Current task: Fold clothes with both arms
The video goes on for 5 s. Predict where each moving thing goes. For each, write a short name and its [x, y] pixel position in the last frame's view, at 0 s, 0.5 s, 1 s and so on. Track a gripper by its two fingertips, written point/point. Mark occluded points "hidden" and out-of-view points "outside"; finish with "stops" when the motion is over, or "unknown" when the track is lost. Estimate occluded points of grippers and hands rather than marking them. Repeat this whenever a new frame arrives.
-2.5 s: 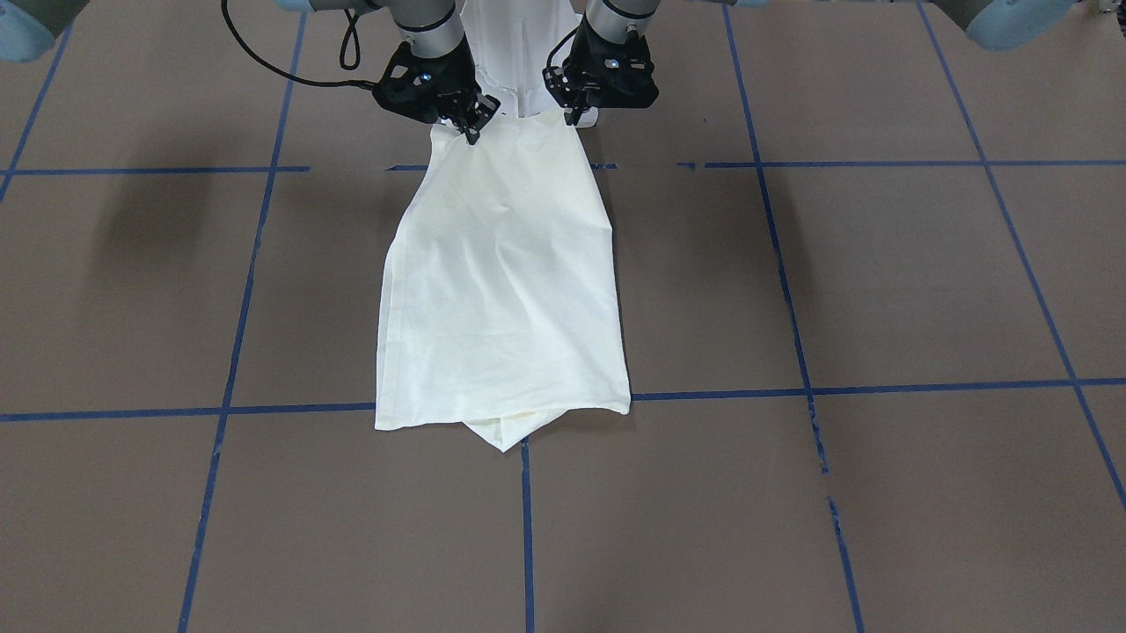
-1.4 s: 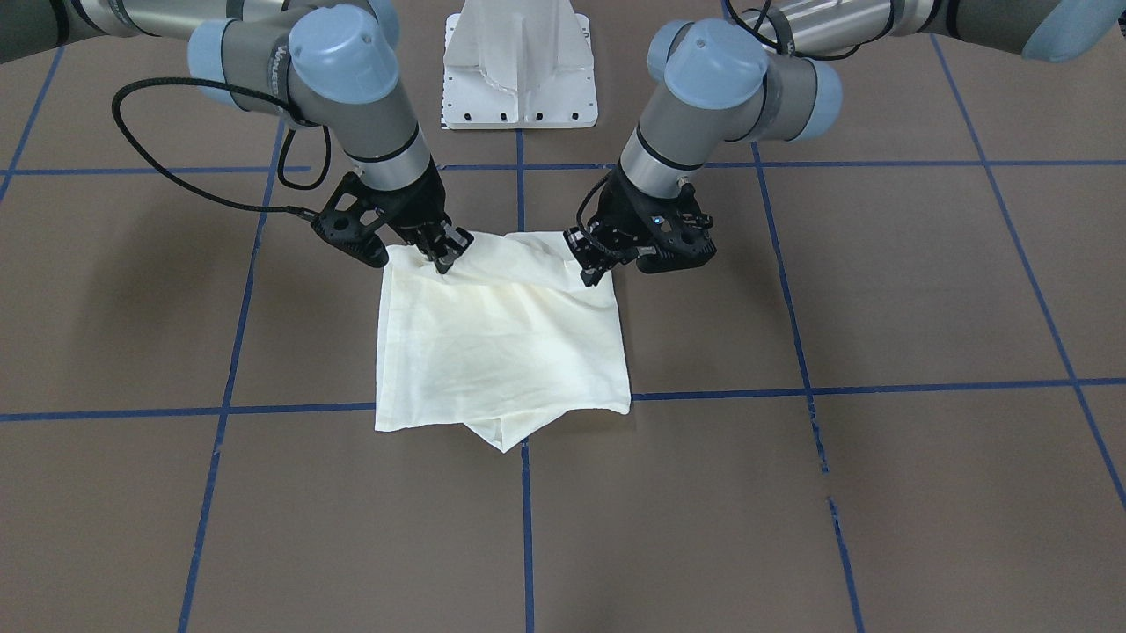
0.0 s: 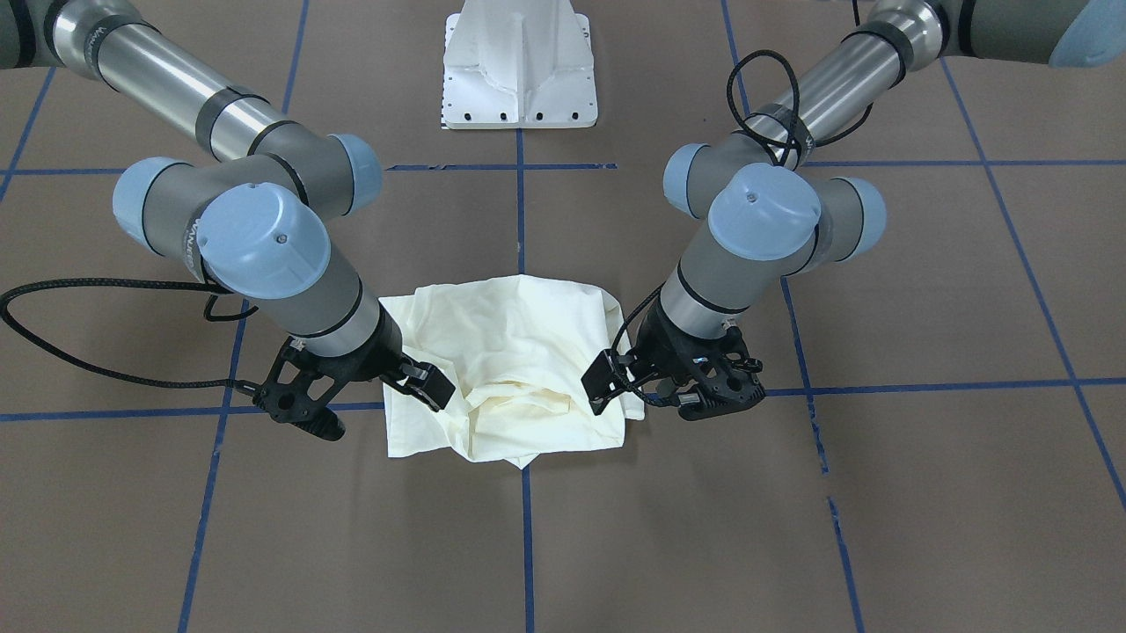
white garment: [510, 368] [510, 369] [510, 369] [510, 370] [509, 371] [509, 371] [509, 371] [508, 363] [507, 346] [505, 328] [505, 324]
robot's left gripper: [658, 396]/[596, 406] [662, 361]/[601, 365] [672, 348]/[611, 350] [672, 346]/[611, 349] [666, 336]/[607, 336] [637, 321]/[583, 316] [612, 326]/[561, 320] [579, 302]/[529, 294] [556, 259]/[508, 250] [540, 218]/[493, 205] [570, 191]/[525, 176]
robot's right gripper: [440, 401]/[379, 375] [482, 377]/[420, 359] [464, 396]/[401, 384] [416, 433]/[348, 426] [378, 461]/[305, 456] [365, 455]/[286, 451] [349, 453]/[269, 449] [337, 453]/[257, 448] [330, 452]/[250, 448] stops

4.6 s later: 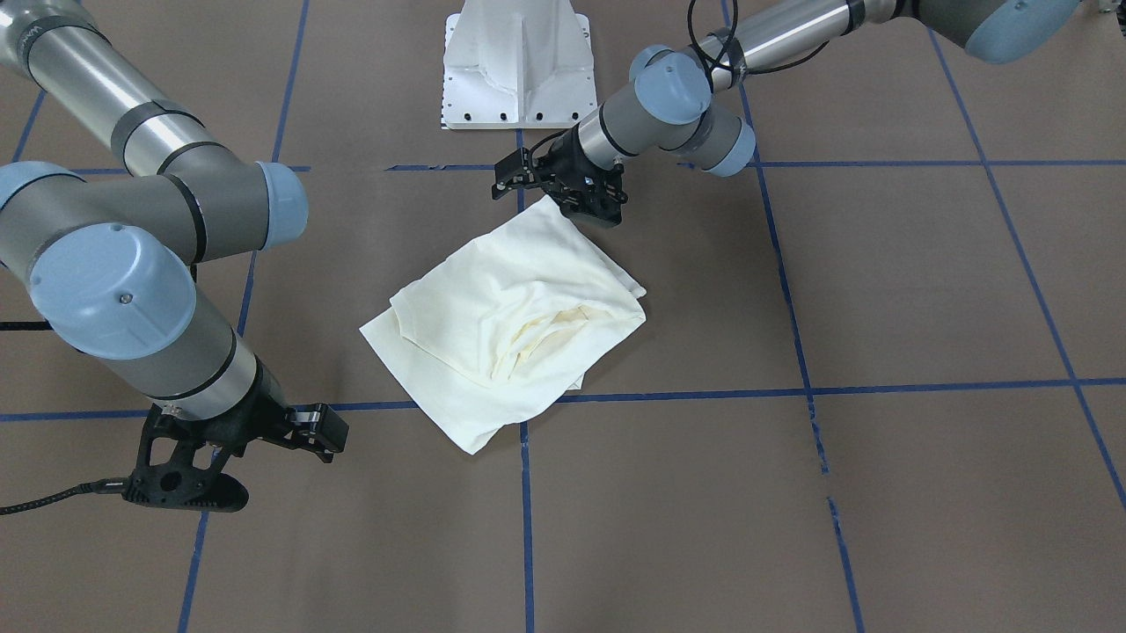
robot's left gripper: [542, 209]/[496, 195] [582, 195]/[537, 180] [687, 255]/[638, 237] [914, 325]/[844, 308] outside outside outside outside outside stops
robot's right gripper: [329, 454]/[248, 449] [325, 450]/[245, 446] [257, 429]/[175, 426] [115, 370]/[22, 375] outside outside outside outside outside outside outside

